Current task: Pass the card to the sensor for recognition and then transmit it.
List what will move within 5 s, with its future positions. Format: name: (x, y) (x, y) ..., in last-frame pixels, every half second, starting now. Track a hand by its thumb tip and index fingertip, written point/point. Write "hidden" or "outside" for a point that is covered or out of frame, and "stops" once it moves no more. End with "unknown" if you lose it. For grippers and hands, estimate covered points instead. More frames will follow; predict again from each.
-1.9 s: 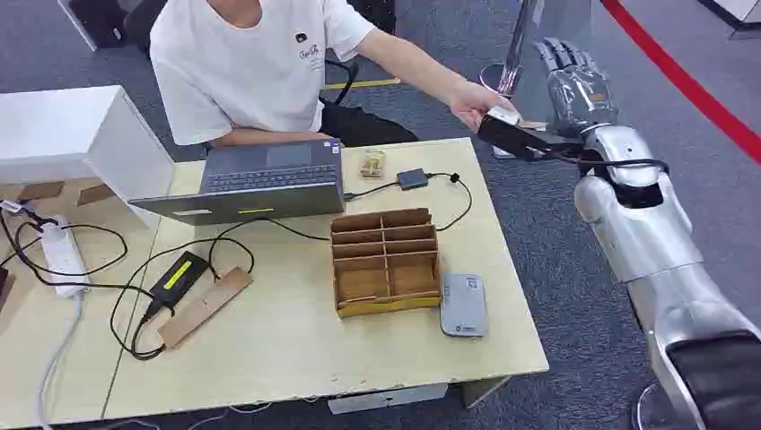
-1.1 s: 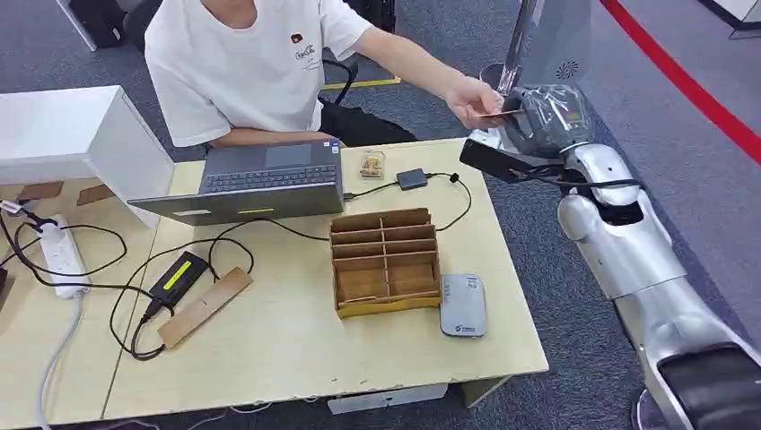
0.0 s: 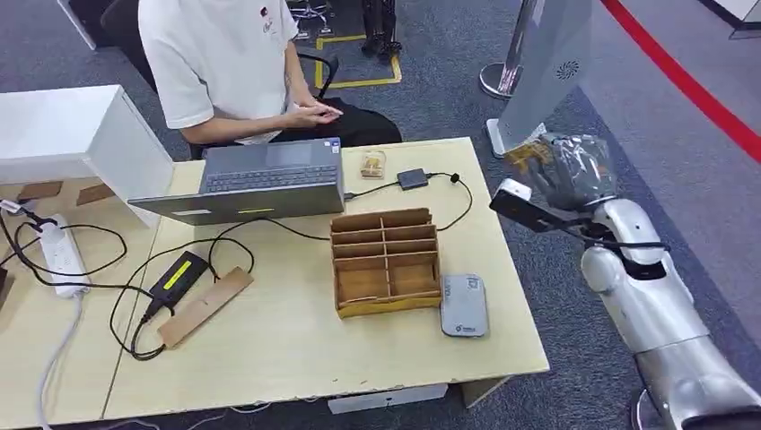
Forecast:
yellow printed card: (529, 154) (541, 184) (519, 222) (501, 252) (498, 270) (497, 267) (498, 229) (492, 173) (469, 124) (426, 115) (381, 144)
robot hand: (531, 159)/(537, 143) (546, 189)/(552, 172) (523, 227)/(526, 211) (504, 257)/(507, 241) (501, 276)/(502, 260) (500, 272)/(500, 257) (502, 234)/(503, 219) (496, 178)/(497, 160) (470, 130)/(471, 112) (444, 130)/(445, 89) (436, 167)/(437, 92)
human hand on the left: (326, 109)/(341, 114) (313, 108)/(319, 118) (316, 110)/(322, 120) (316, 112)/(325, 121) (314, 113)/(323, 123) (313, 116)/(322, 125) (315, 120)/(323, 129) (312, 128)/(319, 137) (306, 134)/(315, 141) stops
human hand on the right: (329, 108)/(340, 114) (316, 103)/(335, 112) (316, 106)/(332, 114) (316, 107)/(331, 116) (315, 108)/(329, 119) (315, 111)/(329, 122) (319, 114)/(331, 126) (348, 127)/(366, 134) (405, 127)/(423, 122) (414, 121)/(424, 112) (379, 140)/(388, 138)

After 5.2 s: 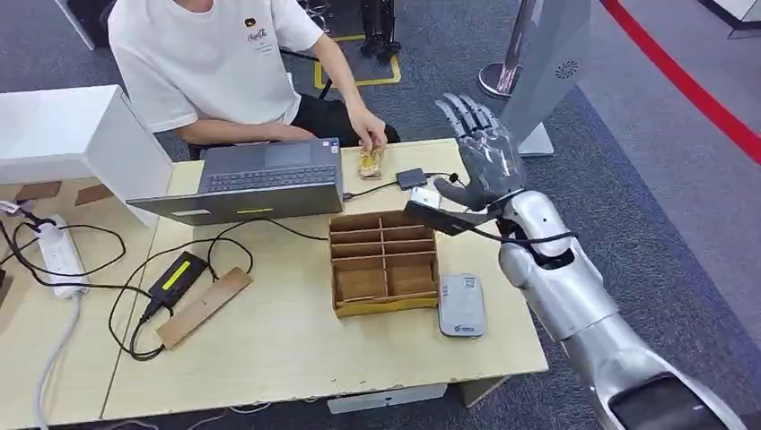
robot hand: (435, 182)/(436, 101) (435, 295)/(432, 225) (418, 368)/(410, 301) (390, 376)/(378, 310) (379, 358)/(373, 290) (372, 346)/(368, 276) (366, 344)/(362, 274) (355, 344)/(349, 273) (353, 339)/(348, 270) (358, 333)/(352, 266) (363, 331)/(357, 271)
human hand on the left: (308, 134)/(319, 141) (309, 131)/(320, 139) (314, 122)/(323, 131) (317, 118)/(323, 127) stops
human hand on the right: (369, 150)/(378, 151) (360, 143)/(373, 146) (316, 123)/(332, 133) (317, 111)/(331, 125) (319, 107)/(327, 124) (321, 103)/(330, 125) (318, 105)/(331, 125) (316, 108)/(325, 126) stops

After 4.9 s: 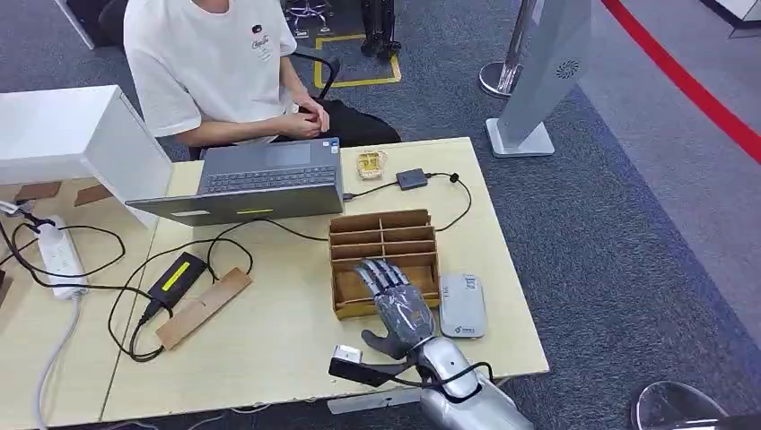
yellow printed card: hidden hidden (361, 305) (364, 299) (372, 265) (376, 215) (377, 168) (376, 137) (369, 133) (375, 152) (371, 165)
robot hand: (363, 334)/(356, 267) (365, 320)/(361, 286) (365, 309)/(365, 296) (366, 301)/(366, 288) (374, 267)/(375, 251) (381, 216)/(381, 200) (381, 169)/(382, 151) (379, 140)/(380, 121) (379, 148)/(372, 104) (434, 165)/(435, 88) (589, 176)/(610, 100)
human hand on the left: (315, 115)/(321, 126) (315, 114)/(321, 124) (313, 112)/(321, 122) (313, 112)/(321, 122) (314, 116)/(321, 125) (313, 129)/(321, 138) stops
human hand on the right: (315, 110)/(325, 128) (315, 109)/(326, 127) (313, 108)/(325, 125) (313, 108)/(325, 125) (319, 107)/(329, 125) (341, 109)/(348, 131) (358, 156)/(370, 170) (365, 150)/(376, 165) (367, 133)/(377, 143) (367, 145)/(382, 147) (355, 162)/(374, 166)

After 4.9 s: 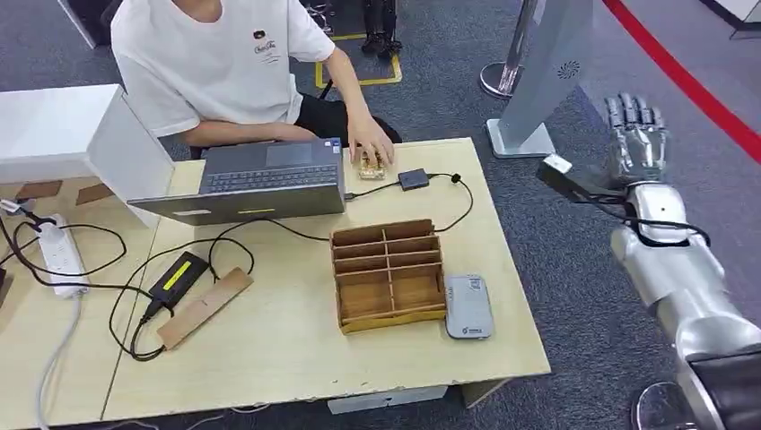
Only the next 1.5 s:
human hand on the right: (353, 160)/(373, 164) (360, 167)/(374, 174) (344, 161)/(360, 170) (313, 147)/(336, 157)

